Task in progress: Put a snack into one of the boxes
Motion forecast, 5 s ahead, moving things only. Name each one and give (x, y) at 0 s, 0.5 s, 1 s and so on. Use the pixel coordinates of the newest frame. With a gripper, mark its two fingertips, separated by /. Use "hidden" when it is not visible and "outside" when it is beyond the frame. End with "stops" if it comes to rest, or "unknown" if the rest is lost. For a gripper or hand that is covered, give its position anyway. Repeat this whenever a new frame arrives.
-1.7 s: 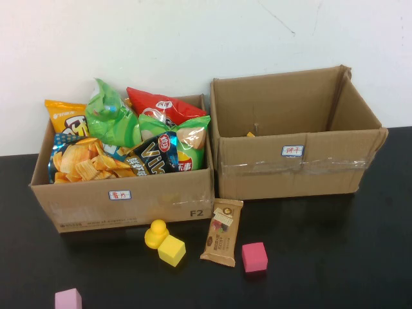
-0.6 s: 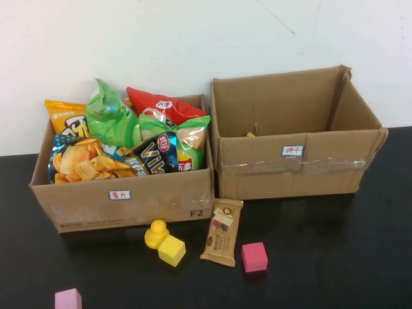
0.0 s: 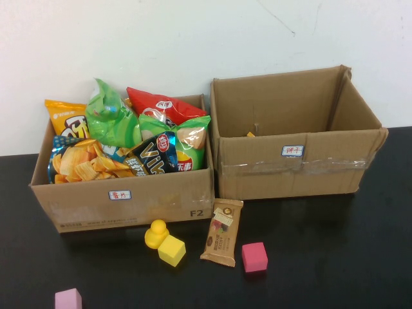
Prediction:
robot's right gripper: outside outside outside outside (295, 190)/(302, 188) (207, 225)/(239, 220) (203, 220)/(233, 215) (204, 221)/(233, 216) (210, 242)/(236, 240) (210, 231)/(235, 231) (204, 230)/(228, 231)

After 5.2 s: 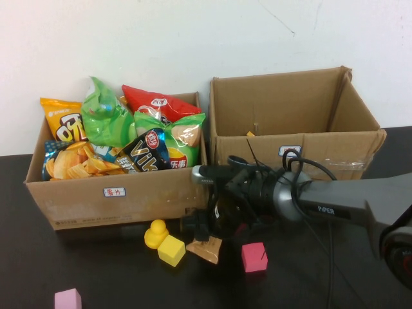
brown wrapped snack bar: (215, 230) (218, 253) (221, 278) (221, 278) (221, 278) (223, 276) (225, 272) (225, 272) (225, 272) (225, 272) (225, 266)
robot's right gripper: (205, 232)/(227, 232) (213, 208)/(214, 208) (229, 186)/(237, 180) (208, 284)/(233, 263) (203, 294)/(229, 275) (213, 290)/(230, 277) (221, 226)/(221, 226) (206, 274)/(230, 254) (212, 285)/(239, 264) (211, 285)/(239, 261) (216, 285)/(237, 267)

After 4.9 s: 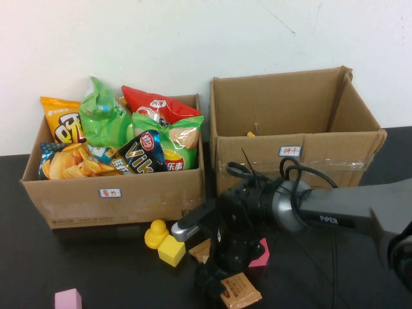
brown wrapped snack bar: (225, 272) (222, 239) (272, 85) (297, 133) (297, 144) stops
robot's right gripper: (212, 288)/(239, 264) (214, 250)/(234, 233) (263, 96)/(288, 80) (300, 108)/(330, 96) (354, 6)/(355, 6) (386, 143)/(386, 143) outside outside outside outside outside

